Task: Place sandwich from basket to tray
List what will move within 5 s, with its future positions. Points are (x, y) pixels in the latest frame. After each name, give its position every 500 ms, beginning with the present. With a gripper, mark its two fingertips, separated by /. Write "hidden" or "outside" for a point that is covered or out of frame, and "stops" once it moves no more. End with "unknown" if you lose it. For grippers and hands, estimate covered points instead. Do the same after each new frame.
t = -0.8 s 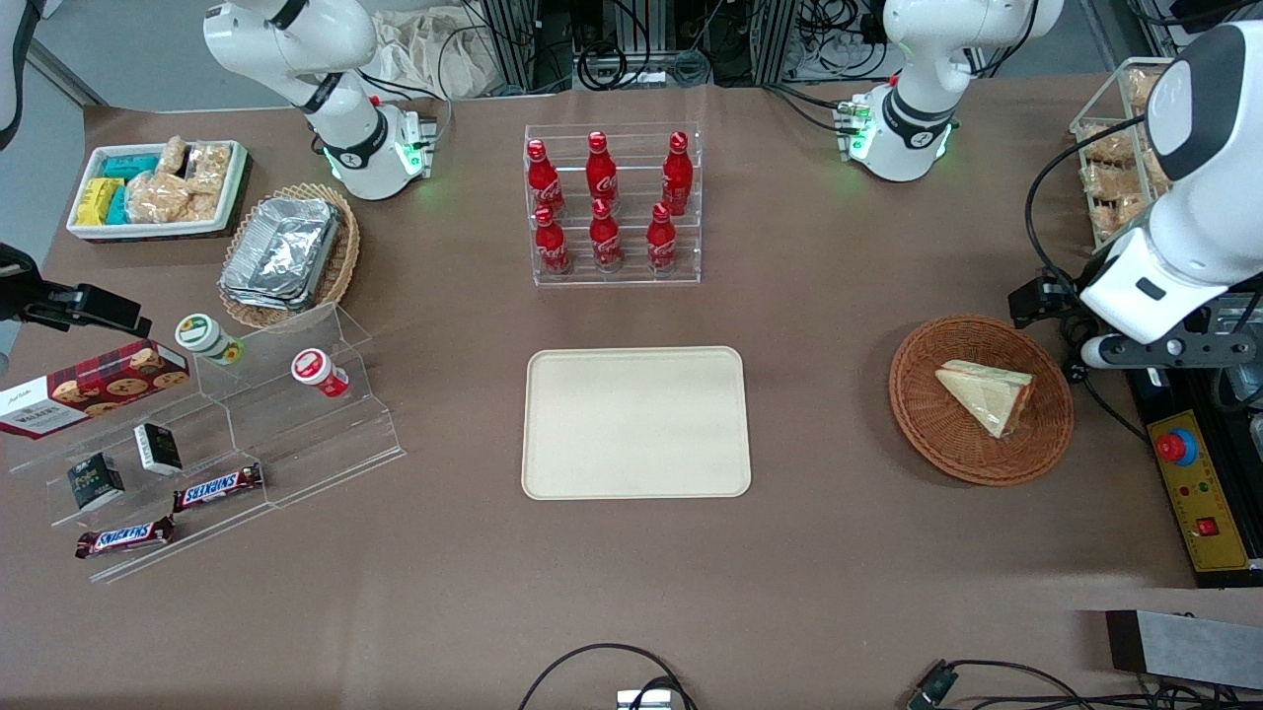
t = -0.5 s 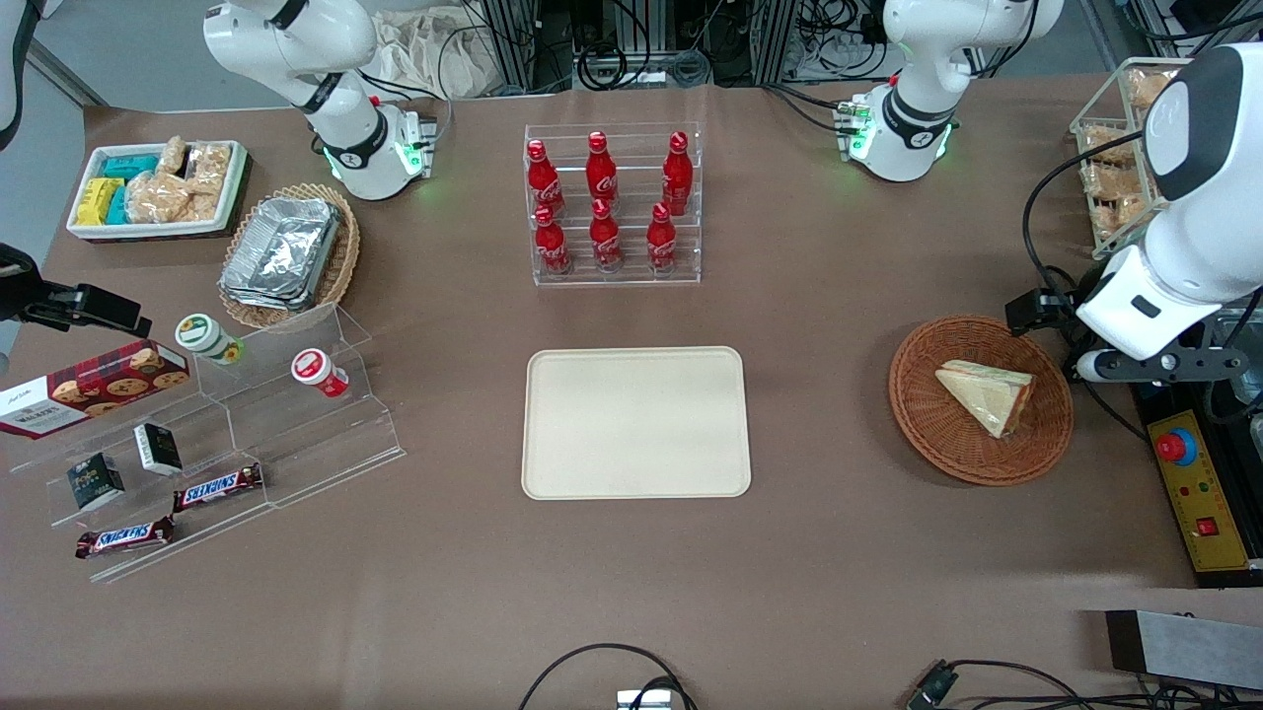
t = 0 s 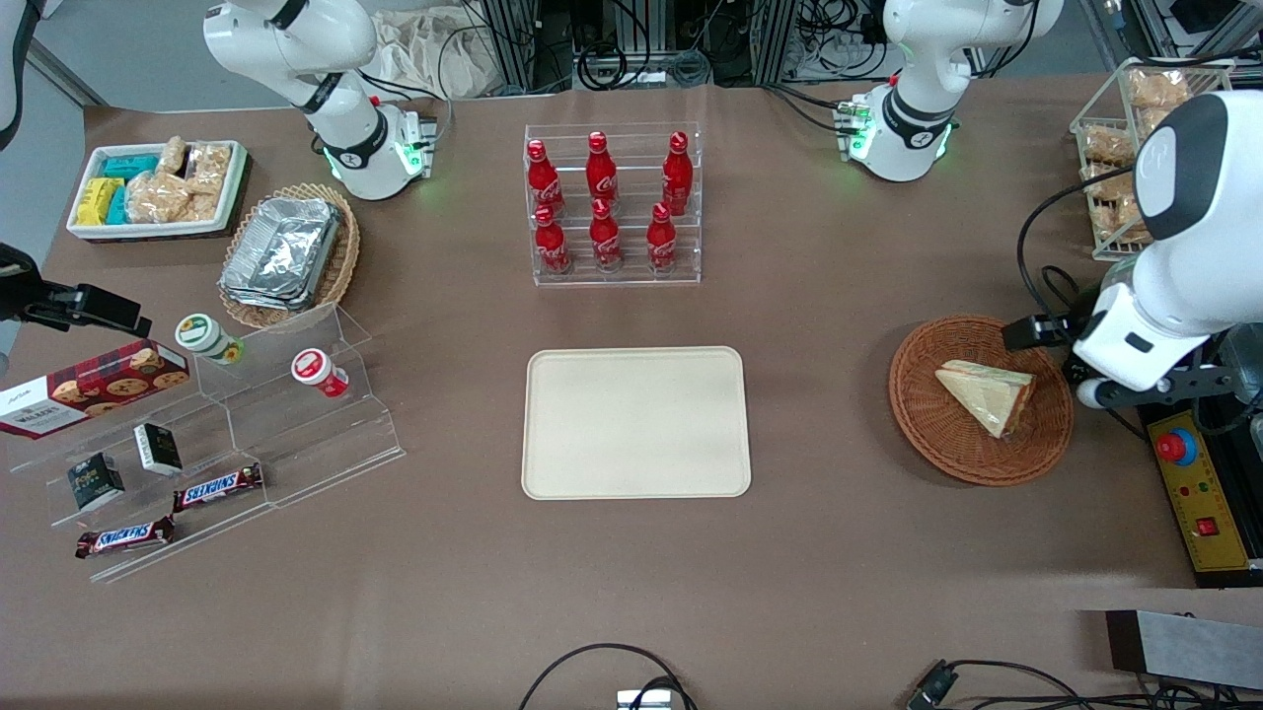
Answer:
wrapped triangular sandwich: (989, 394) (989, 394) (989, 394) (989, 394) (985, 394) (983, 394) (984, 394) (984, 395) (985, 397) (997, 400) (904, 397)
gripper: (1013, 343)/(1087, 334) (1013, 378)/(1070, 350) (1008, 378)/(1053, 349) (1010, 381)/(1053, 350) (997, 389)/(1035, 357) (997, 394)/(1034, 361) (1000, 398)/(1038, 363) (984, 406)/(1019, 373) (990, 402)/(1006, 387) (1012, 402)/(1022, 394) (932, 399)/(946, 394)

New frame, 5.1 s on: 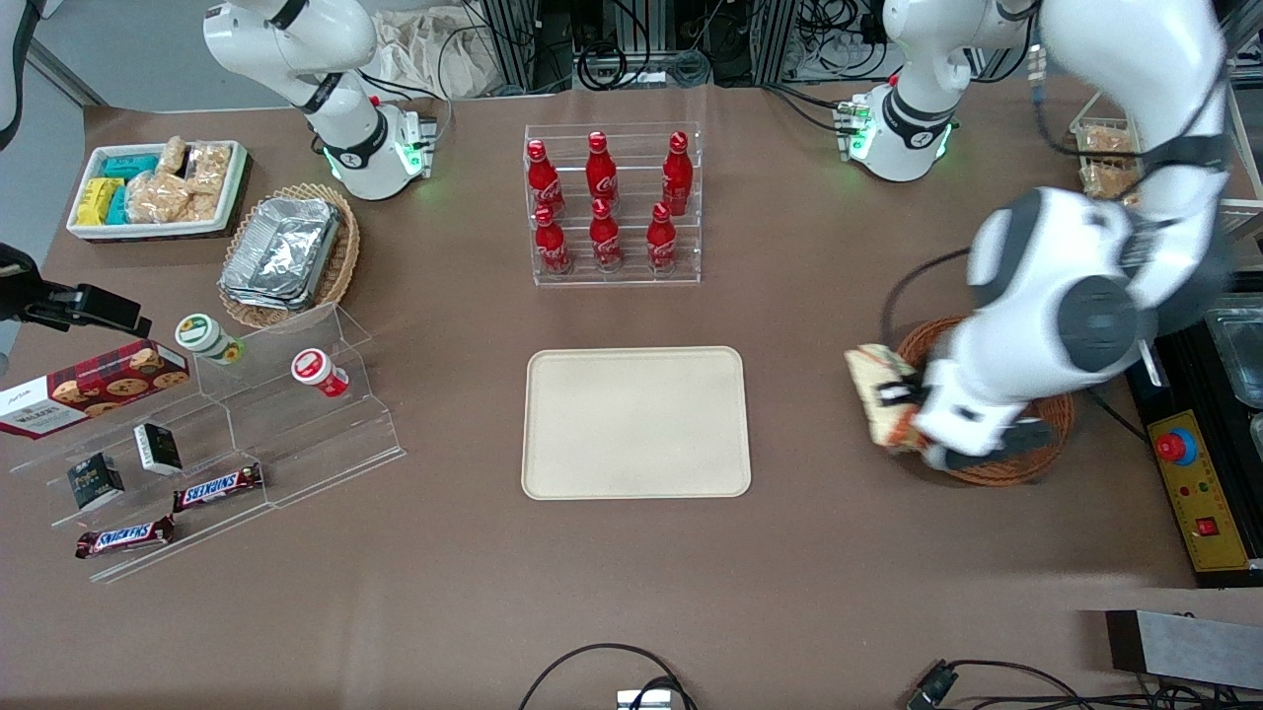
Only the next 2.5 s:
wrapped triangular sandwich: (888, 396) hidden hidden hidden (720, 422) (720, 422)
gripper: (899, 397)/(913, 393) (739, 405)/(751, 404) (718, 409)/(728, 408) (705, 431)/(744, 426) (748, 415)/(809, 402) (847, 374)/(914, 368)

